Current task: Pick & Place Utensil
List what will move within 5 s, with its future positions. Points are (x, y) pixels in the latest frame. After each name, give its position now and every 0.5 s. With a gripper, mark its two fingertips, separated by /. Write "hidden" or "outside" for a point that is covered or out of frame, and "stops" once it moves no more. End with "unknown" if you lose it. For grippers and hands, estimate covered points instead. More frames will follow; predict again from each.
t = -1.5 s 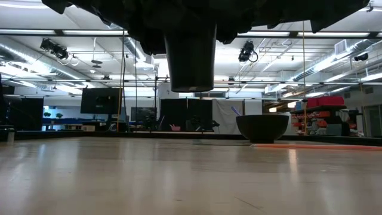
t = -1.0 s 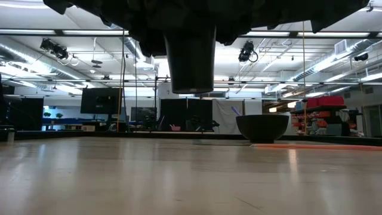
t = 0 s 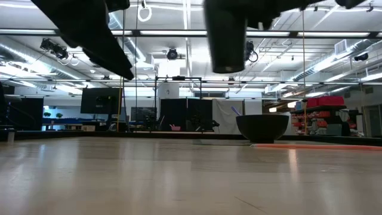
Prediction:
black cup: (226, 32) (250, 58) (274, 83) (298, 108) (301, 117) (302, 120) (300, 121) (298, 121) (297, 121) stops
robot's right gripper: (217, 6)/(223, 20) (263, 42)/(279, 46) (283, 74)/(302, 76) (288, 98)/(308, 97) (292, 105)/(312, 105) (292, 108)/(313, 108) (288, 108)/(314, 109) (284, 112)/(309, 114) (283, 117)/(308, 118) stops

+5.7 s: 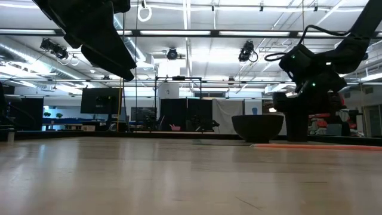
orange straw: (322, 147) (322, 147) (322, 147) (322, 147) (322, 147) (322, 147) (325, 147) (328, 148) (328, 148) (328, 148) (317, 110)
robot's right gripper: (284, 112)/(309, 113) (286, 117)/(311, 118) (285, 111)/(311, 113) (279, 108)/(292, 113) (302, 120)/(300, 122) (315, 148)/(312, 145) (321, 148)/(319, 147) (332, 142)/(327, 140) (355, 147)/(351, 145) (355, 153)/(353, 151) (343, 128)/(343, 128)

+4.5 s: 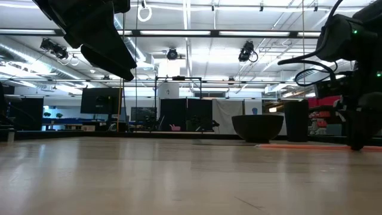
orange straw: (328, 148) (317, 110) (307, 72) (297, 34) (294, 53) (292, 68) (291, 79) (292, 88) (294, 98) (293, 108) (293, 108)
robot's left gripper: (132, 78)/(134, 69) (132, 78)/(134, 69) (132, 78)/(134, 69) (132, 78)/(133, 69) (132, 78)/(134, 69) (133, 77)/(136, 69) (133, 76)/(138, 68) (133, 76)/(138, 68) (133, 76)/(137, 68) (133, 76)/(137, 68) (134, 59)/(122, 31)
robot's right gripper: (355, 153)/(353, 151) (343, 128)/(343, 128) (273, 47)/(273, 47) (300, 40)/(301, 40) (292, 57)/(293, 57) (290, 70)/(290, 70) (291, 82)/(292, 82) (293, 92)/(293, 92) (292, 95)/(296, 96) (285, 83)/(296, 83) (267, 53)/(274, 56)

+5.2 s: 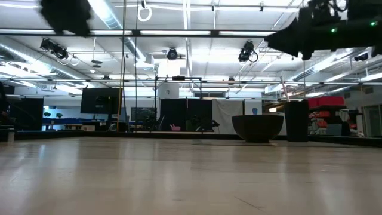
robot's left gripper: (88, 36)/outside outside outside outside outside outside outside outside outside outside outside
robot's right gripper: (264, 40)/(268, 45) (271, 11)/(269, 22) (271, 12)/(269, 23) (270, 14)/(269, 24) (270, 15)/(269, 26) (270, 15)/(269, 26) (270, 16)/(268, 27) stops

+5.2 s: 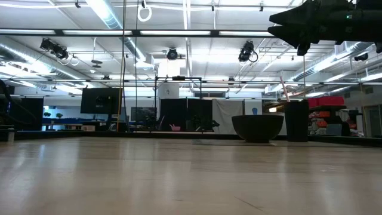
metal spoon: hidden hidden (18, 153) (60, 151) (112, 150) (144, 149) (143, 150) (144, 148) (140, 96) (146, 73) (159, 62)
robot's left gripper: outside outside outside (112, 119)/(112, 119) (130, 150)/(130, 151) (132, 149)/(132, 150) (135, 151)/(133, 154) (139, 156)/(139, 156) (136, 95)/(136, 95) (146, 76)/(147, 76) (158, 63)/(159, 63)
robot's right gripper: (269, 19)/(268, 30) (269, 19)/(268, 30) (268, 12)/(264, 23) (229, 10)/(226, 19) (208, 47)/(204, 50) (201, 67)/(197, 68) (206, 56)/(201, 58) (208, 58)/(203, 59) (224, 34)/(226, 40) (203, 39)/(212, 55) (202, 39)/(210, 56)

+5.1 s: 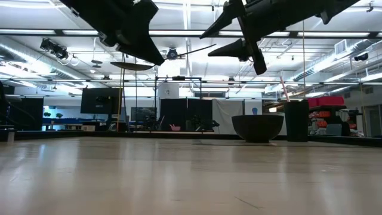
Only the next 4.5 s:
dark bowl: (258, 128) (258, 128) (258, 128) (258, 128) (258, 128) (258, 128) (258, 128) (257, 128) (253, 126) (249, 126)
metal spoon: (162, 60) (187, 66) (212, 72) (236, 78) (251, 86) (265, 94) (271, 100) (271, 106) (267, 113) (265, 115)
robot's left gripper: (160, 62)/(161, 62) (160, 63)/(161, 64) (157, 69)/(160, 70) (142, 59)/(145, 56) stops
robot's right gripper: (201, 38)/(209, 54) (203, 42)/(205, 47) (213, 49)/(213, 49) (268, 61)/(268, 61) (290, 64)/(290, 64) (291, 71)/(292, 71) (284, 82)/(284, 82) (285, 89)/(285, 89) (284, 95)/(285, 95) (284, 99)/(285, 100)

